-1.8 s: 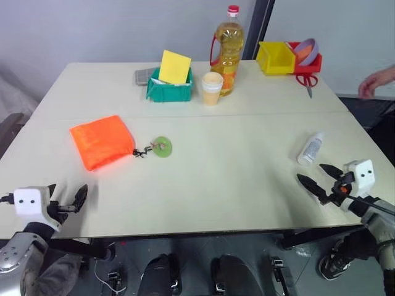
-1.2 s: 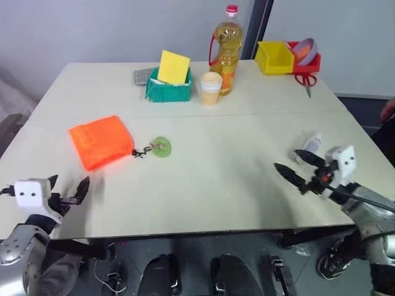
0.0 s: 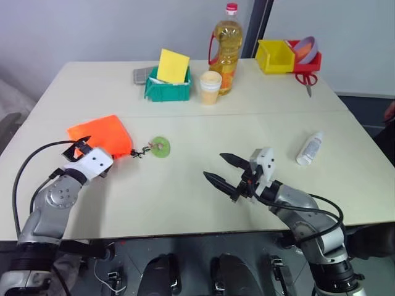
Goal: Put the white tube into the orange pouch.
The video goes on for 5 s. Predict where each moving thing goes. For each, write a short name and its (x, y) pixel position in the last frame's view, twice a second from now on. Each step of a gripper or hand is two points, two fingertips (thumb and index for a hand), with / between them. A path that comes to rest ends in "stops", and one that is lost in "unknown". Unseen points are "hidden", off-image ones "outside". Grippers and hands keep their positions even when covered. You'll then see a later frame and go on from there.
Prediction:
orange drawstring pouch: (102, 142) (101, 140) (114, 140) (158, 149) (163, 156) (162, 157) stops
white tube: (310, 149) (310, 149) (310, 149) (310, 149) (313, 150) (311, 148) (308, 145) (270, 143) (224, 158) (191, 162) (181, 157)
green drawstring pull ring: (161, 147) (161, 147) (162, 146) hidden (186, 147) (186, 147) (186, 147) (187, 147) (188, 147) (187, 148) (185, 150)
left gripper: (91, 136)/(113, 155) (96, 141)/(106, 150) (126, 142)/(128, 148) (180, 139)/(180, 147) (168, 153)/(170, 158) (164, 157)/(168, 162) (167, 157)/(171, 162) (169, 156)/(173, 160) (167, 154)/(171, 160) (173, 158)/(175, 164) (176, 163)/(177, 170)
right gripper: (203, 172)/(220, 154) (203, 170)/(221, 152) (206, 167)/(224, 150) (237, 157)/(259, 143) (283, 153)/(311, 151) (295, 151)/(319, 150) (298, 148)/(315, 147) (266, 154)/(279, 149) (223, 170)/(233, 160) (192, 174)/(200, 163) (184, 171)/(194, 156)
human hand: (389, 117)/(384, 121) (386, 119)/(381, 123) (386, 122)/(381, 125) (387, 124)/(382, 128) (388, 126)/(383, 129) (389, 126)/(384, 130) (389, 126)/(385, 130) (389, 125)/(385, 129) (391, 125)/(387, 128) stops

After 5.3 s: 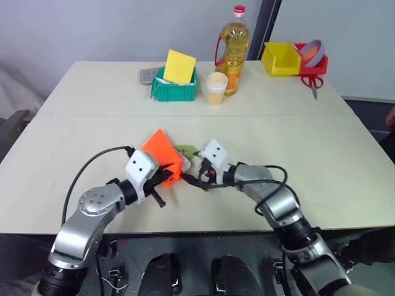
orange drawstring pouch: (160, 158) (149, 163) (149, 165) (150, 165) (155, 170) stops
white tube: (176, 155) (173, 160) (173, 161) (174, 159) (179, 153) (178, 155) (178, 156) (178, 155) (184, 145) (192, 144) (195, 149)
green drawstring pull ring: (185, 152) (186, 157) (185, 159) (191, 157) (212, 150) (212, 155) (212, 157) hidden (216, 152) (220, 155) (223, 157)
left gripper: (173, 165)/(173, 173) (147, 176)/(152, 184) (140, 175)/(147, 184) (117, 156)/(132, 166) (117, 151)/(131, 160) (135, 161)/(150, 177) (133, 164)/(149, 182) (129, 166)/(147, 183) (140, 165)/(157, 186) (161, 165)/(175, 192) (167, 168)/(176, 189)
right gripper: (181, 175)/(194, 153) (199, 177)/(212, 155) (189, 159)/(204, 147) (195, 159)/(202, 154) (216, 152)/(219, 148) (205, 158)/(215, 145) (191, 163)/(202, 147) (185, 165)/(193, 152) (190, 155)/(198, 145) (199, 157)/(207, 147) (203, 162)/(210, 151)
human hand: (391, 122)/(387, 125) (384, 118)/(380, 122) stops

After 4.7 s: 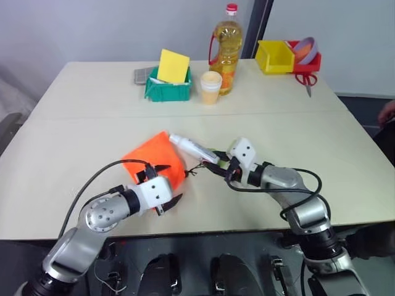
orange drawstring pouch: (154, 170) (155, 165) (160, 163) (157, 161) (159, 160) (162, 160) (166, 159) (167, 160) (165, 161) (166, 163) (168, 164)
white tube: (194, 149) (195, 149) (207, 160) (203, 178) (194, 184) (191, 174) (179, 165) (177, 164) (174, 165) stops
green drawstring pull ring: (223, 157) (223, 157) (215, 159) (209, 163) (209, 163) (210, 163) hidden (209, 163) (209, 163) (209, 164) (224, 146)
left gripper: (171, 166)/(183, 194) (165, 170)/(171, 186) (167, 167)/(171, 173) (166, 157)/(169, 160) (170, 155)/(173, 157) (174, 162)/(180, 165) (178, 169)/(183, 173) (177, 168)/(183, 172) (173, 171)/(179, 176) (166, 165)/(174, 175) (160, 155)/(170, 167)
right gripper: (202, 162)/(210, 151) (203, 162)/(210, 151) (215, 174)/(223, 163) (212, 192)/(220, 181) (205, 199)/(213, 186) (200, 186)/(208, 175) (183, 176)/(193, 166) (180, 184)/(191, 163) (210, 178)/(226, 160) (211, 171)/(221, 162) (230, 149)/(235, 145)
human hand: (384, 120)/(379, 123) (384, 118)/(379, 121) (384, 116)/(378, 119) (385, 119)/(380, 122) (389, 124)/(384, 127) stops

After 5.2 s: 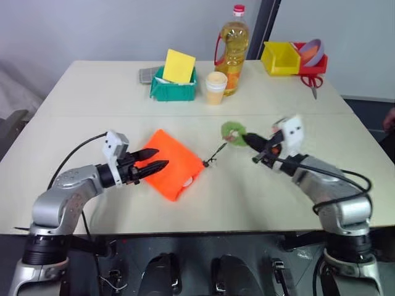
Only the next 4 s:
orange drawstring pouch: (169, 165) (169, 163) (167, 163) (165, 163) (164, 163) (164, 163) (162, 165) (160, 166) (158, 167)
green drawstring pull ring: (235, 133) (226, 131) (225, 133) (223, 136) (221, 136) (222, 135) (231, 131) (231, 140) (221, 155)
left gripper: (159, 150)/(169, 162) (185, 145)/(196, 165) (194, 147)/(207, 169) (198, 149)/(217, 171) (204, 157)/(214, 166) (206, 157)/(215, 166) (202, 166)/(206, 171) (169, 164)/(179, 172) (132, 153)/(150, 165)
right gripper: (242, 137)/(246, 134) (235, 133)/(241, 130) (234, 135)/(239, 132) (232, 138)/(237, 135) (230, 138)/(235, 134) (230, 137)/(236, 134) (239, 131)/(244, 128) (250, 140)/(258, 136) (254, 156)/(266, 149)

